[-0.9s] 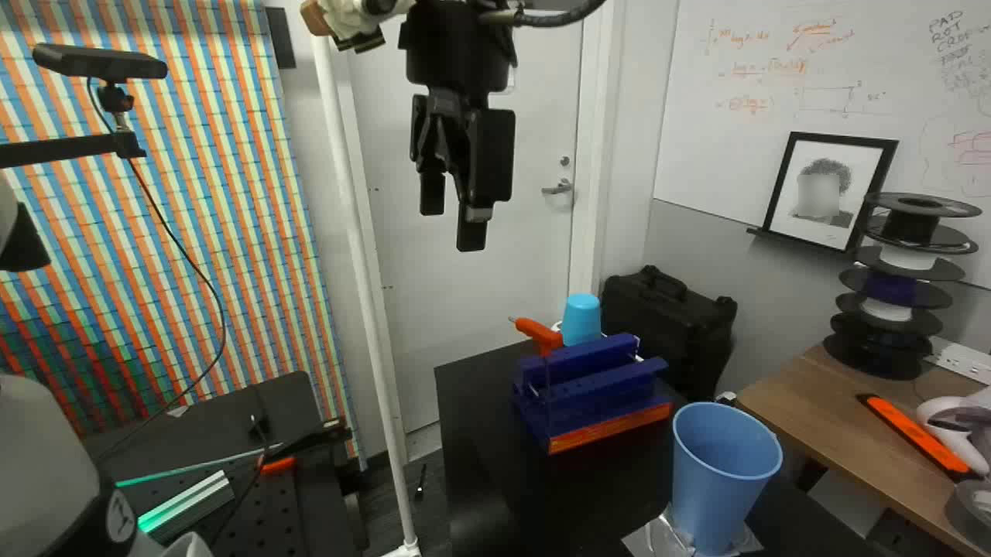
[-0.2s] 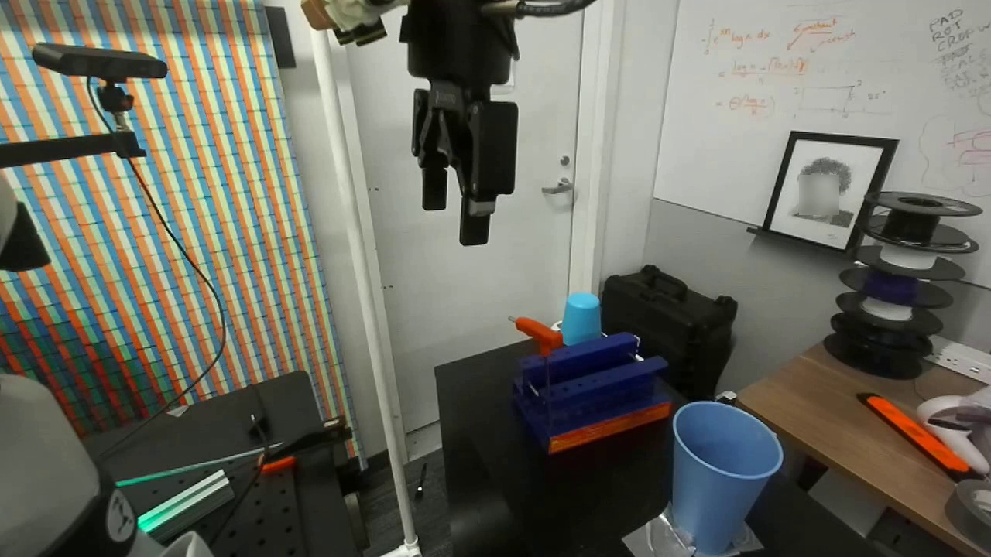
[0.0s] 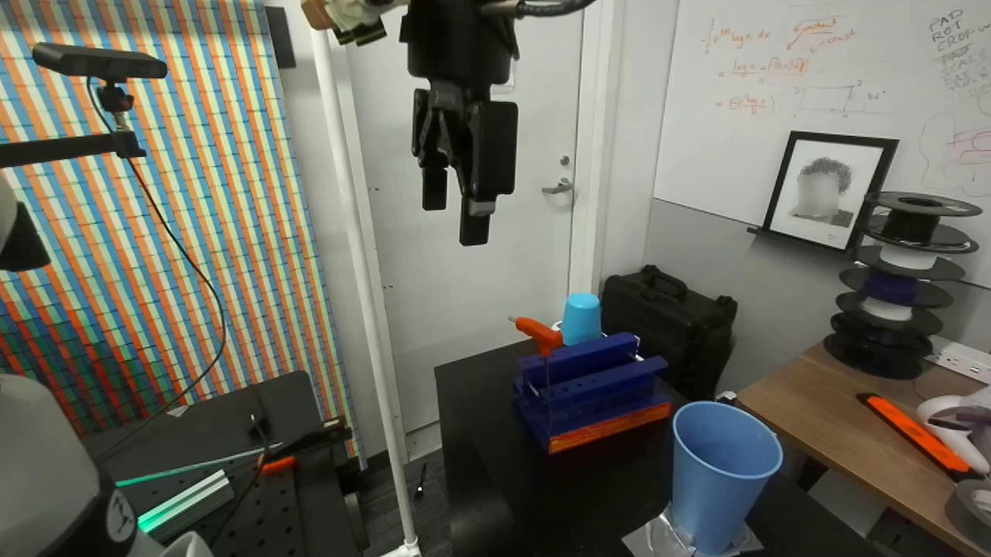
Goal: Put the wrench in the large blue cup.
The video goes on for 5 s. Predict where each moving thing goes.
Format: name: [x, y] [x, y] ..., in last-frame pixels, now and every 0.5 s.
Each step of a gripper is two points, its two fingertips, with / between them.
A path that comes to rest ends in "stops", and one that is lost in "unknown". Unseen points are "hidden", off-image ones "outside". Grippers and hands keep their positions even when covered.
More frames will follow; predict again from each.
gripper: [475, 244]/[437, 213] [474, 246]/[436, 215] [530, 278]/[458, 258] [618, 270]/[533, 263] [591, 327]/[518, 323] [582, 368]/[538, 371] [573, 358]/[566, 359] [567, 345]/[558, 347] [564, 345]/[562, 346] [586, 332]/[553, 343] [586, 304]/[531, 328]

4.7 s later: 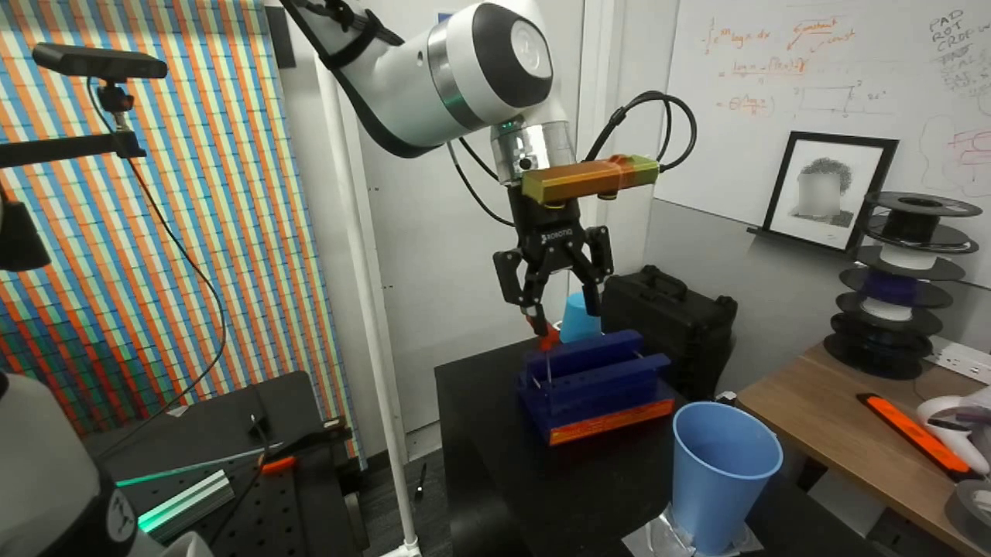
orange T-handle wrench: [547, 351] [547, 351] [550, 350] [554, 339] [560, 304] [590, 242] [628, 267] [670, 335] [697, 405] [692, 422] [691, 415]
gripper: [593, 316]/[545, 334] [575, 310]/[524, 332] [559, 329]/[539, 338] [557, 327]/[545, 332] [549, 290]/[535, 296] [577, 210]/[560, 218] [671, 210]/[648, 220] [699, 290]/[676, 296] [706, 395]/[683, 397] [698, 379]/[636, 371] [588, 272]/[517, 242]

